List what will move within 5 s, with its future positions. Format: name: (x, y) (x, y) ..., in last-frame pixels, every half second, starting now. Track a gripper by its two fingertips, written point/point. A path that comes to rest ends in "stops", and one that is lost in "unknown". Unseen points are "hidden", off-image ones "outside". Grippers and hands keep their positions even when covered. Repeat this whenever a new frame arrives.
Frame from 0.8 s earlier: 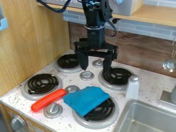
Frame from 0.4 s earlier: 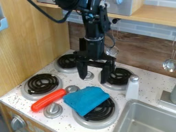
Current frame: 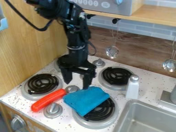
red toy sausage: (49, 100) (49, 100) (49, 100) (49, 100) (48, 99) (48, 98) (44, 95) (52, 87) (68, 74) (80, 69) (89, 72)
black robot gripper: (67, 84)/(85, 89) (57, 84)/(71, 91) (47, 86)/(59, 95) (41, 93)/(53, 102) (40, 95)/(51, 104) (39, 98)/(48, 105) (35, 100)/(44, 106) (43, 94)/(53, 99) (61, 81)/(71, 85) (74, 75)/(84, 78) (82, 78)/(93, 79)

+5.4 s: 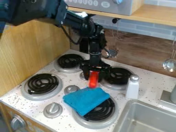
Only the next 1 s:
black robot gripper: (87, 80)/(100, 82) (81, 76)/(96, 80) (75, 73)/(92, 77)

